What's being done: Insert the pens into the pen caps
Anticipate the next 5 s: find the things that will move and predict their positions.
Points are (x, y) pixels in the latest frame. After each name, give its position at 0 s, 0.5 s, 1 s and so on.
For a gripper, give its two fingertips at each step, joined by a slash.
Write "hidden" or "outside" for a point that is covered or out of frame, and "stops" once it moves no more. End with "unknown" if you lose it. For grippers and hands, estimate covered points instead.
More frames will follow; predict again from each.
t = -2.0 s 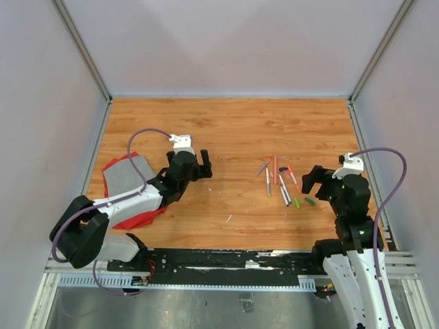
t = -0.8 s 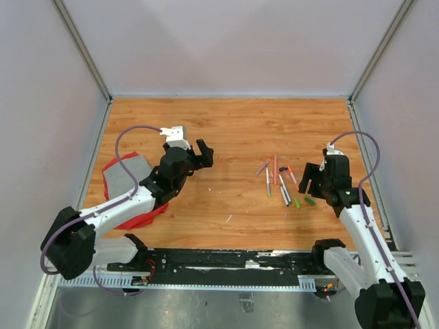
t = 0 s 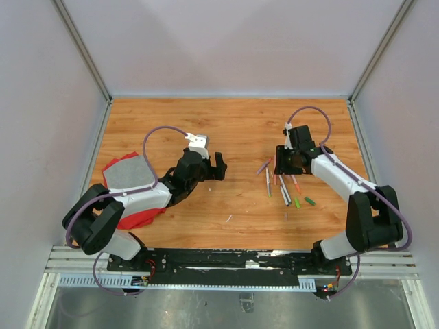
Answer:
pink-orange pen: (275, 170) (275, 170) (275, 170) (275, 170) (275, 170) (276, 167) (277, 161) (271, 157) (259, 160) (242, 177) (237, 189)
robot's left gripper: (206, 162)/(226, 165) (207, 162)/(227, 166) (207, 161)/(227, 165) (207, 161)/(227, 165) (207, 161)/(227, 165) (207, 161)/(227, 165) (207, 161)/(227, 165) (207, 161)/(227, 165) (207, 161)/(227, 165) (195, 158)/(215, 161) (189, 166)/(210, 172)
robot's right gripper: (275, 172)/(284, 172) (271, 172)/(277, 172) (272, 171)/(277, 171) (272, 172)/(276, 172) (273, 172)/(276, 172) (274, 169)/(276, 169) (277, 163)/(279, 163) (271, 160)/(273, 160) (258, 163)/(260, 163) (241, 179)/(242, 177) (238, 190)/(238, 187)

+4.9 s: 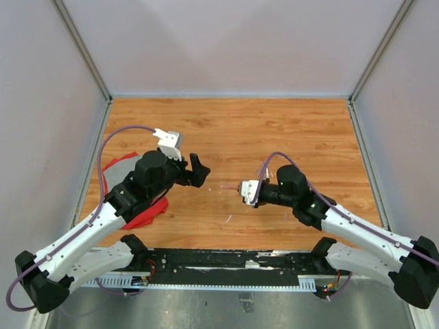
pink-orange pen: (237, 189) hidden hidden hidden hidden (229, 198) (226, 187) (226, 184) (226, 183) stops
robot's left gripper: (188, 164)/(210, 169) (195, 175)/(214, 184) (210, 190)/(227, 202) (220, 196)/(232, 207) (227, 203)/(230, 205) (228, 202)/(229, 202) (222, 194)/(223, 195) (220, 191)/(221, 192) stops
robot's right gripper: (238, 190)/(238, 187) (238, 198)/(238, 195) (236, 198)/(235, 196) (237, 197)/(235, 195) (236, 197)/(235, 195) (239, 197)/(235, 190) (243, 198)/(247, 178) (242, 192)/(261, 179) (237, 178)/(249, 180) (228, 177)/(234, 179) (225, 178)/(226, 178)

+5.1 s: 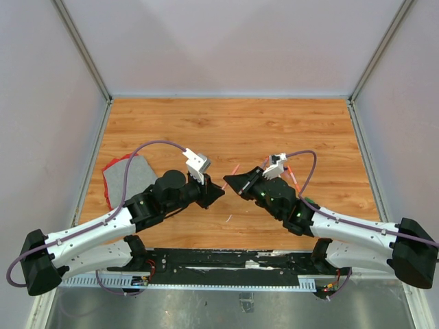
pink-orange pen: (228, 181) (233, 176) (246, 173) (253, 174) (260, 177) (244, 174) (236, 172) (234, 173) (231, 175) (228, 177) (228, 178)
robot's left gripper: (223, 190)/(224, 191) (215, 183)/(227, 192) (211, 183)/(225, 193) (214, 172)/(229, 188) (222, 170)/(229, 194) (226, 169)/(232, 195) (227, 170)/(232, 197) stops
robot's right gripper: (225, 178)/(226, 178) (231, 172)/(232, 172) (244, 166)/(245, 166) (258, 174)/(259, 174) (257, 173)/(258, 173) (241, 170)/(242, 169) (233, 167)/(234, 166) (228, 170)/(228, 170) (226, 170)/(227, 169) (223, 173)/(224, 173) (223, 174)/(224, 174)

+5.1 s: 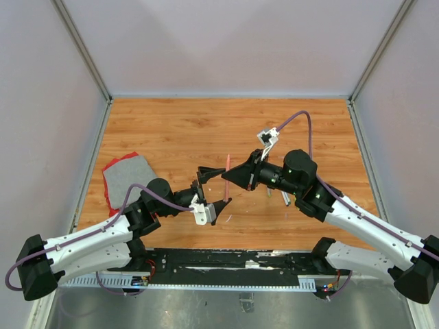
pink-orange pen: (228, 178) (226, 180) (228, 179) (234, 172) (246, 174) (236, 180) (217, 183) (205, 181) stops
robot's left gripper: (227, 171)/(232, 199) (228, 173)/(232, 201) (228, 173)/(233, 201) (228, 172)/(232, 201) (209, 156)/(226, 180) (171, 156)/(195, 160) (166, 169)/(189, 168) (154, 169)/(177, 165) (144, 169)/(168, 164) stops
robot's right gripper: (223, 175)/(223, 174) (221, 179)/(222, 178) (224, 174)/(225, 174) (230, 165)/(231, 164) (247, 165)/(249, 164) (234, 174)/(236, 174) (210, 172)/(211, 172) (203, 176)/(204, 176) (200, 177)/(203, 177) (199, 178)/(204, 178) (203, 182)/(211, 182)

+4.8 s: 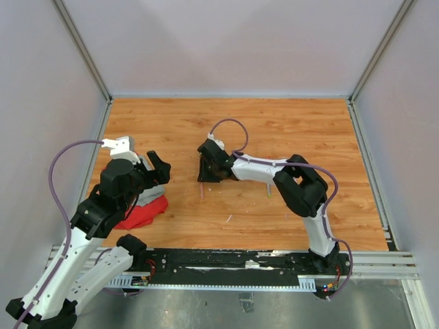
robot's left gripper: (145, 169)/(169, 164) (148, 169)/(173, 164) (149, 164)/(174, 159) (156, 157)/(181, 153) (178, 152)/(201, 150) (190, 148)/(212, 146) (189, 155)/(211, 152) (206, 145)/(228, 144) (201, 153)/(223, 152) (203, 154)/(225, 155) (204, 155)/(226, 157)
robot's right gripper: (199, 180)/(206, 180) (208, 175)/(221, 173) (239, 176)/(259, 171) (257, 178)/(282, 174) (266, 174)/(291, 172) (275, 168)/(299, 171) (276, 169)/(300, 173) (276, 170)/(300, 173) (279, 173)/(303, 176) (276, 178)/(291, 180) (265, 177)/(275, 178)

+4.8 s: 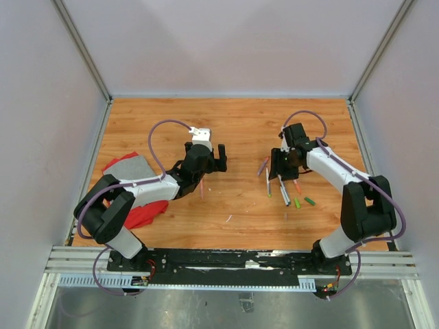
white pen with green end: (268, 182) (268, 182) (269, 182) (270, 182) (269, 177) (264, 166) (250, 159) (242, 159) (238, 160) stops
robot's left gripper: (204, 155)/(226, 157) (205, 155)/(227, 157) (206, 155)/(228, 157) (206, 156)/(227, 158) (207, 157)/(228, 159) (221, 161)/(239, 167) (235, 167)/(248, 176) (238, 167)/(247, 173) (241, 170)/(242, 170) (239, 169)/(240, 169) (238, 169)/(239, 169)
robot's right gripper: (269, 178)/(280, 180) (264, 179)/(272, 179) (266, 182)/(272, 182) (269, 182)/(271, 182) (269, 174)/(271, 174) (265, 166)/(266, 166) (249, 159)/(250, 160) (239, 160)/(240, 160) (237, 164)/(238, 164) (248, 163)/(255, 162) (280, 178)/(295, 178)

